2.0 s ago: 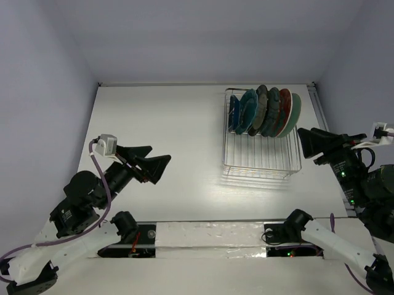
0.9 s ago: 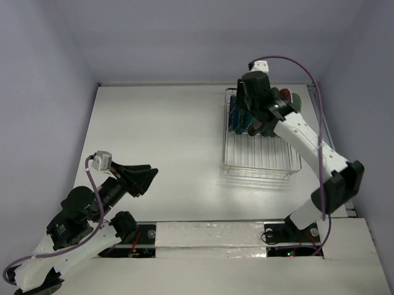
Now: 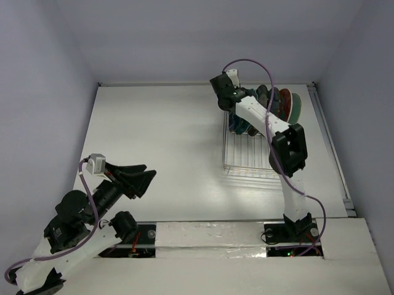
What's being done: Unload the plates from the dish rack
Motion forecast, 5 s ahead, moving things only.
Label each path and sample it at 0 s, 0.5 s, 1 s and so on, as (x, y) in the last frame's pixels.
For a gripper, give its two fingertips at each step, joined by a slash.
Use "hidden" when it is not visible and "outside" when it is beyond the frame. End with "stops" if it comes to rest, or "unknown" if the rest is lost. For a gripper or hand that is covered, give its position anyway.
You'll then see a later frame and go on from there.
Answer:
dark blue leaf-shaped plate: (235, 114) (235, 114) (239, 103) (226, 99) (188, 157) (184, 165) stops
left gripper: (146, 166)/(156, 172) (145, 166)/(155, 172) (145, 166)/(155, 172) (146, 166)/(156, 172) (147, 166)/(158, 171) (149, 165)/(160, 171) (150, 165)/(161, 171) stops
right gripper: (231, 109)/(237, 108) (232, 110)/(235, 109) (236, 101)/(239, 100) (236, 98)/(238, 100) (199, 145)/(201, 148) (196, 154)/(198, 157) (195, 159)/(199, 162) (193, 160)/(203, 159) (229, 124)/(234, 126) (255, 111)/(262, 113) (253, 112)/(259, 113)

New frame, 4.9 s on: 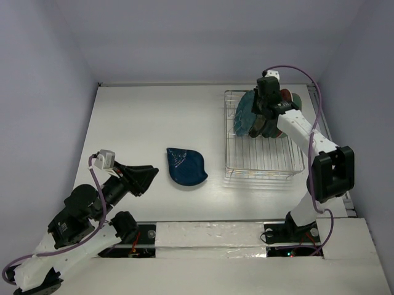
dark blue leaf-shaped plate: (187, 166) (187, 166) (187, 166) (187, 166) (187, 166) (187, 166) (187, 166) (187, 166) (187, 166) (187, 172) (187, 175)
teal scalloped plate: (246, 114) (247, 114) (260, 108) (230, 94) (182, 106) (155, 118) (153, 126) stops
right gripper: (252, 112)/(259, 113) (254, 113)/(257, 114) (267, 108)/(270, 108) (245, 92)/(247, 95) (197, 101)/(198, 103) (170, 112)/(172, 114) (165, 122)/(173, 125) (176, 128)/(180, 130) (183, 136)/(184, 138) (186, 150)/(188, 151) (203, 130)/(206, 135)

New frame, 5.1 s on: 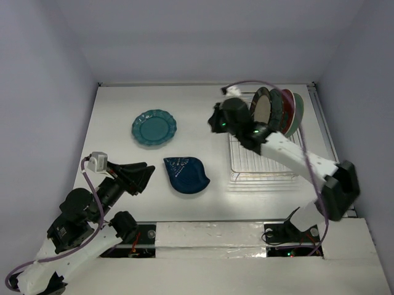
cream plate with dark striped rim: (260, 113) (260, 113) (260, 113) (262, 113) (249, 102) (227, 89) (171, 120) (151, 122) (152, 125) stops
right gripper: (209, 122)/(212, 128) (263, 116)/(271, 119) (263, 115)/(271, 116) (266, 114)/(268, 114) (258, 105)/(260, 106) (243, 93)/(245, 95) (187, 120)/(188, 121) (167, 122)/(169, 124) (167, 125)/(170, 128) (164, 124)/(174, 130) (173, 127)/(183, 133)

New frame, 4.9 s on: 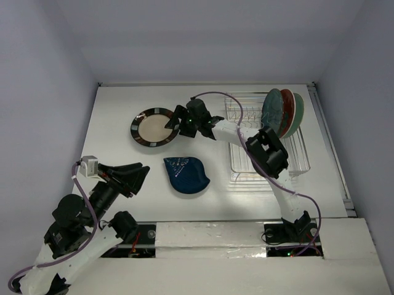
smooth blue-grey round plate: (273, 114) (273, 114) (273, 114) (273, 114) (273, 114) (273, 113) (272, 103) (245, 92) (167, 120) (158, 121) (156, 123)
right gripper: (165, 127)/(179, 133) (193, 128)/(197, 131) (277, 106)/(286, 112) (277, 108)/(285, 110) (276, 108)/(283, 108) (276, 107)/(278, 107) (272, 103)/(275, 103) (254, 102)/(257, 103) (181, 117)/(183, 119) (171, 119)/(174, 122) (162, 118)/(173, 125)

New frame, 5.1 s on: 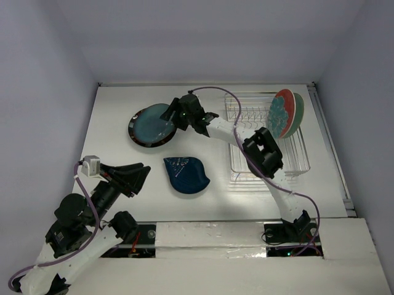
red plate with teal flower: (282, 114) (282, 114) (282, 114) (282, 114) (282, 114) (282, 114) (284, 114) (287, 81) (189, 109) (162, 116) (155, 123)
right gripper: (161, 117)/(172, 125) (167, 127)/(178, 128) (180, 124)/(183, 125) (275, 102)/(282, 108) (281, 112)/(289, 116) (281, 119)/(289, 120) (284, 119)/(287, 120) (293, 103)/(296, 104) (202, 114)/(204, 116) (176, 121)/(177, 123) (168, 127)/(169, 129)

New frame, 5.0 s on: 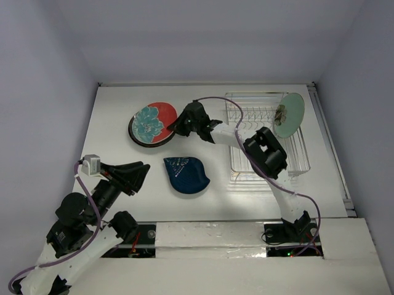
pale green plate with flower: (289, 116) (289, 116) (289, 116) (289, 116) (289, 116) (292, 113) (297, 108) (307, 85) (231, 80) (165, 115) (161, 120)
right gripper: (167, 127)/(169, 129) (163, 128)/(175, 133) (195, 125)/(208, 130) (241, 119)/(253, 124) (287, 114)/(297, 118) (297, 113)/(304, 116) (301, 111)/(305, 113) (309, 96)/(312, 98) (243, 89)/(245, 92) (178, 119)/(180, 121) (173, 122)/(175, 124)

